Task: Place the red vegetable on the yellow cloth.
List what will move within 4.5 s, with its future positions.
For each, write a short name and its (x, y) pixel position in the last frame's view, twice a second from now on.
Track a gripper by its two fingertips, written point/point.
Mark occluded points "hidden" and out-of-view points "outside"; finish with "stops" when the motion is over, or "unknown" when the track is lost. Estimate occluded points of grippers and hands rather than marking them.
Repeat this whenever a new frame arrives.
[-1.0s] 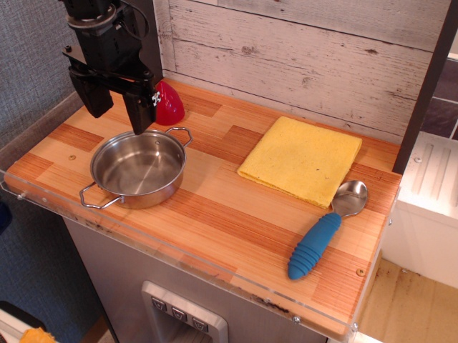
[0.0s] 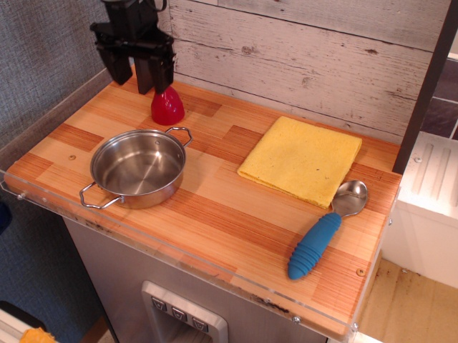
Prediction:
red cone-shaped toy vegetable: (167, 105) (167, 105) (167, 105) (172, 105) (193, 85) (267, 112) (293, 125) (294, 154) stops
black robot gripper: (124, 81)/(160, 90) (139, 89)/(173, 95) (152, 96)/(186, 104) (156, 97)/(186, 104) (177, 79)/(204, 84) (250, 105)/(279, 113) (277, 116)/(306, 127) (259, 111)/(298, 126) (203, 86)/(242, 99) (153, 113)/(193, 131)

